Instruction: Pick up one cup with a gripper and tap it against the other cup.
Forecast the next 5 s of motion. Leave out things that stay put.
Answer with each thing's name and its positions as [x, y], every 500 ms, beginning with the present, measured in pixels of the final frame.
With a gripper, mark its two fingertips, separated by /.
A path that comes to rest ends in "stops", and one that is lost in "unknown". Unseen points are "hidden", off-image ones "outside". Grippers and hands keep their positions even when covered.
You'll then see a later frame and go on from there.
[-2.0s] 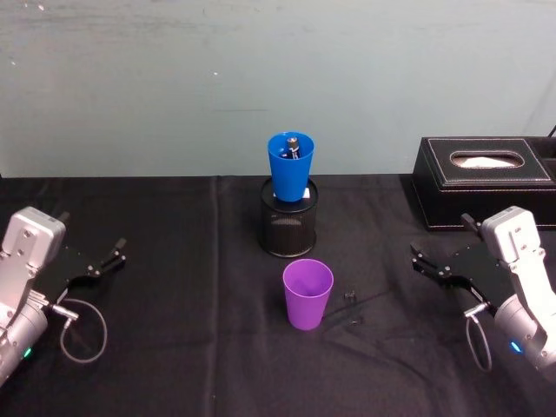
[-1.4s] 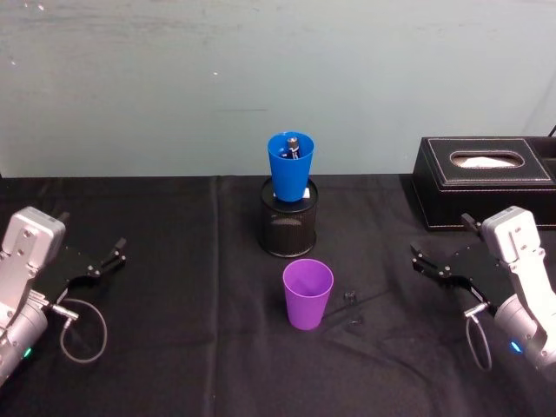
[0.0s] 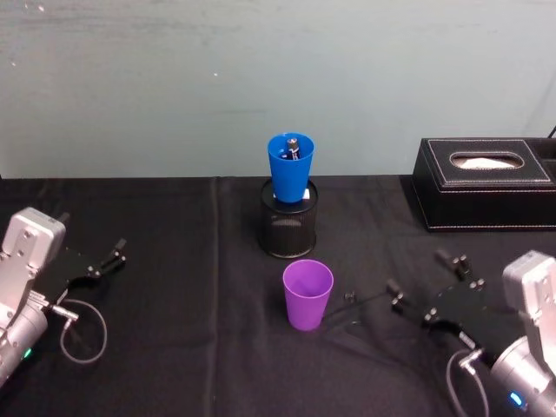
purple plastic cup: [307, 294] [307, 294] [307, 294] [307, 294] [307, 293] [307, 293] [306, 284] [302, 242] [302, 214] stops
robot's right gripper: [389, 286]/[435, 256] [329, 328]/[369, 289] [306, 318]/[344, 282] [290, 302]/[327, 267] [280, 298]/[316, 263] [281, 297]/[315, 263] [283, 286]/[310, 258] [275, 238]/[305, 208] [275, 210]/[306, 182] stops

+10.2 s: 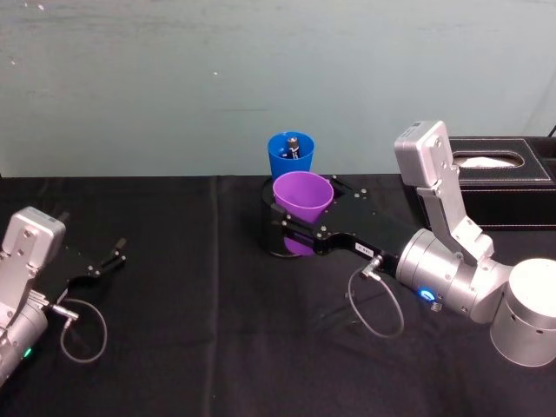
purple plastic cup: [302, 212] [302, 212] [302, 212] [302, 215] [301, 220] [300, 224] [298, 208] [297, 192] [297, 179] [298, 170] [300, 161]
robot's right gripper: [275, 211]/[306, 182] [275, 211]/[306, 182] [275, 211]/[306, 182] [275, 211]/[306, 182] [276, 218]/[307, 191] [274, 219]/[304, 196] [271, 201]/[302, 180] [272, 184]/[302, 163] [272, 173]/[303, 152] [272, 163]/[303, 144] [275, 156]/[307, 136]

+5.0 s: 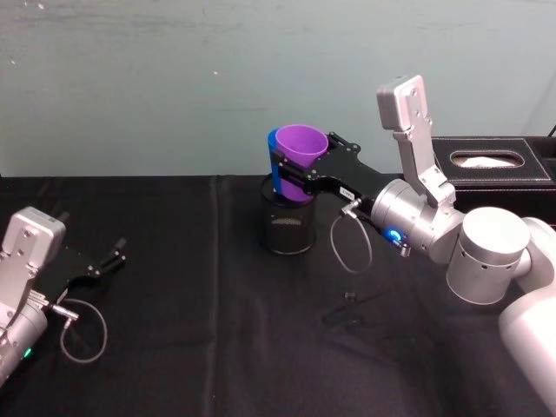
purple plastic cup: [300, 161] [300, 150] stops
robot's right gripper: [275, 156]/[307, 136] [275, 145]/[307, 126] stops

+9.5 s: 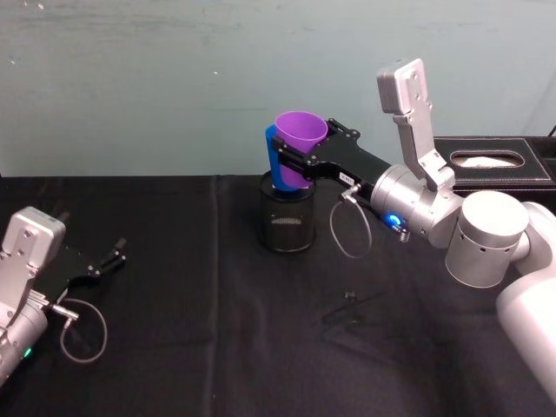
purple plastic cup: [299, 148] [299, 171] [300, 194] [304, 233] [313, 271] [315, 283] [312, 282] [307, 279] [303, 278] [301, 281] [300, 282]
robot's right gripper: [275, 142]/[306, 123] [274, 143]/[306, 124] [274, 169]/[305, 148] [278, 233]/[309, 208] [288, 272]/[320, 248] [291, 280]/[323, 258] [290, 275]/[322, 254] [283, 273]/[314, 252] [279, 273]/[310, 252] [276, 276]/[314, 250] [273, 274]/[315, 245]

